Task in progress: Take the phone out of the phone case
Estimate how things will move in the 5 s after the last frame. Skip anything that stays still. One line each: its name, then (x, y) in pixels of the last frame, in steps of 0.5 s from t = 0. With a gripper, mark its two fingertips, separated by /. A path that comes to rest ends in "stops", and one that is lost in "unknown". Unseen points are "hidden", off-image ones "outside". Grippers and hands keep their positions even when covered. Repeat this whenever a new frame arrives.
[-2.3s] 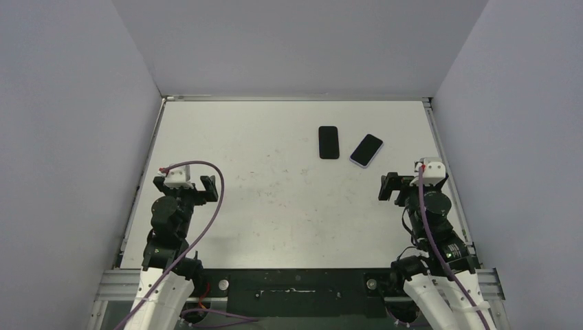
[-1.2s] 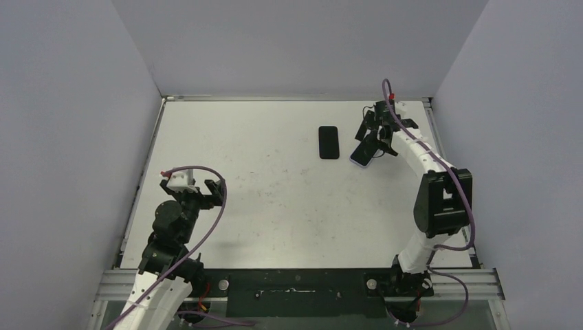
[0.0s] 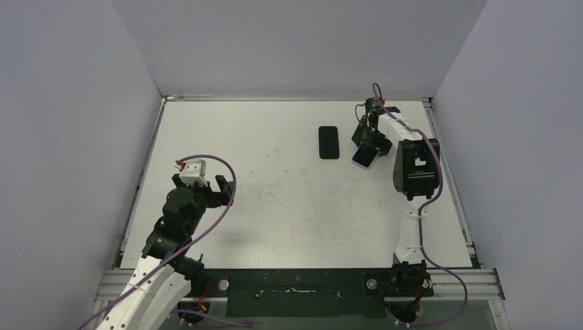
black phone: (368, 151) (360, 171) (328, 185) (296, 186) (283, 189) (278, 187) (271, 175) (268, 164) (269, 158) stops
lavender phone case: (368, 151) (360, 171) (328, 185) (296, 186) (283, 189) (278, 187) (271, 175) (268, 164) (269, 158) stops
robot's left gripper: (204, 180)/(233, 182) (216, 182)/(242, 182) (241, 189)/(262, 187) (257, 183)/(273, 178) (267, 183)/(276, 179) (273, 181)/(275, 180) (265, 170)/(266, 169) (262, 158)/(262, 156) (264, 152)/(264, 151) (264, 151)/(264, 150) (266, 148)/(265, 146)
robot's right gripper: (358, 147)/(380, 156) (353, 169)/(372, 173) (317, 182)/(337, 177) (287, 188)/(301, 175) (272, 194)/(285, 179) (266, 193)/(278, 177) (281, 161)/(300, 151) (295, 176)/(307, 172) (287, 175)/(291, 170) (284, 176)/(284, 174) (284, 175)/(285, 172)

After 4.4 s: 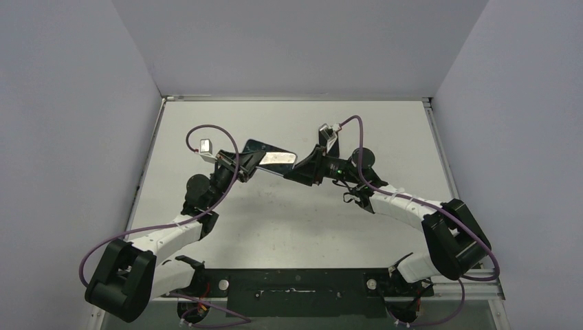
black phone: (270, 158) (270, 154) (272, 157) (269, 163) (272, 175) (272, 178) (270, 181) (271, 177) (266, 167) (267, 161) (271, 165)
lavender phone case: (270, 158) (270, 154) (272, 157) (269, 163) (272, 175) (272, 178) (270, 181) (271, 177) (266, 167) (267, 161) (271, 165)
robot's left gripper: (264, 152)/(264, 150) (265, 149)/(264, 148) (270, 150)/(269, 148) (267, 153)/(268, 153) (273, 166)/(273, 167) (276, 170)/(276, 171) (277, 173)/(277, 173) (280, 167)/(280, 168) (268, 154)/(269, 154) (268, 152)/(268, 150) (272, 155)/(273, 154)
robot's right gripper: (283, 175)/(285, 172) (283, 175)/(284, 172) (284, 179)/(285, 176) (294, 184)/(296, 172) (287, 199)/(287, 183) (284, 203)/(283, 197) (280, 210)/(279, 204) (277, 199)/(277, 197) (288, 188)/(293, 175) (282, 180)/(288, 173) (287, 169)/(295, 166)

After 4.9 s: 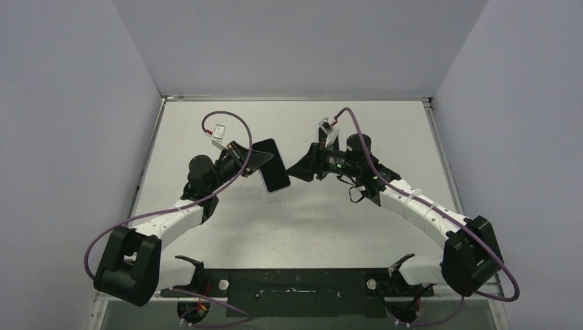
black phone: (271, 165) (275, 167) (277, 168) (278, 170) (274, 162) (271, 152) (272, 151) stops
lavender phone case: (271, 165) (275, 167) (277, 168) (278, 170) (274, 162) (271, 153) (272, 152) stops
robot's left gripper: (272, 154)/(272, 153) (277, 155)/(277, 155) (278, 156)/(278, 157) (275, 161)/(275, 163) (272, 160)/(272, 160) (265, 147)/(265, 146) stops
robot's right gripper: (287, 171)/(295, 167) (279, 169)/(283, 166) (281, 169)/(282, 167) (283, 170)/(283, 168) (282, 168)/(283, 163) (291, 177)/(296, 170) (288, 173)/(290, 165) stops

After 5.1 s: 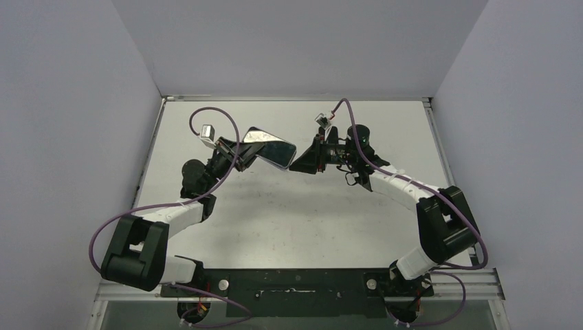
robot's right gripper: (290, 166)/(292, 164) (301, 161)/(307, 158) (295, 158)/(298, 158) (295, 160)/(299, 159) (294, 160)/(297, 160) (293, 161)/(297, 161) (294, 166)/(299, 166) stops

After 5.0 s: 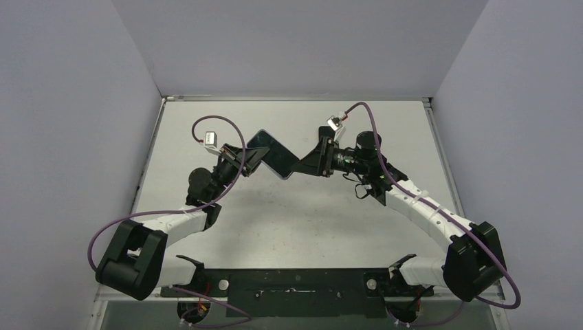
black phone: (273, 154) (273, 154) (276, 154) (280, 151) (280, 148) (285, 139) (286, 136) (284, 139) (286, 145) (293, 161) (310, 167)
lavender phone case: (273, 154) (273, 154) (276, 154) (280, 151) (280, 148) (285, 139) (286, 136) (284, 139) (282, 138) (271, 132) (274, 143)
robot's left gripper: (268, 148)/(268, 147) (269, 148)/(268, 147) (273, 150)/(272, 149) (277, 146)/(277, 145) (277, 149)/(278, 149) (271, 153)/(276, 154) (280, 162)/(286, 163) (283, 157)/(287, 158) (283, 155)/(284, 154) (264, 139)/(266, 138) (270, 153)/(271, 152)
robot's right gripper: (291, 168)/(296, 168) (292, 165)/(296, 165) (289, 162)/(292, 162) (282, 157)/(284, 157) (283, 152)/(283, 152) (287, 142)/(288, 143) (287, 141)/(288, 142) (285, 144)/(286, 145) (288, 152)/(288, 153) (300, 168)/(301, 168) (312, 172)/(314, 172)

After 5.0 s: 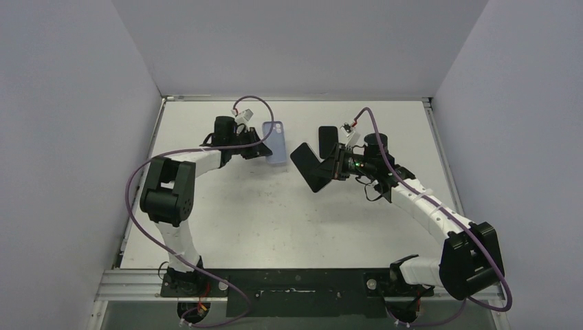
black phone: (311, 167) (313, 169) (314, 171) (310, 175) (302, 172) (298, 172) (295, 175) (284, 179) (279, 185) stops
robot's left gripper: (269, 152)/(271, 152) (272, 155)/(274, 155) (260, 149)/(272, 146) (255, 159)/(277, 153) (271, 169)/(290, 158) (284, 166)/(300, 153) (291, 174)/(305, 165) (278, 177)/(295, 171) (269, 183)/(288, 183) stops
robot's right gripper: (312, 172)/(313, 172) (314, 173)/(315, 174) (315, 176)/(317, 176) (308, 180)/(310, 180) (301, 177)/(303, 177) (296, 177)/(298, 176) (293, 180)/(295, 179) (293, 181)/(304, 178) (318, 175)/(337, 176) (325, 178)/(345, 179) (326, 179)/(346, 180)

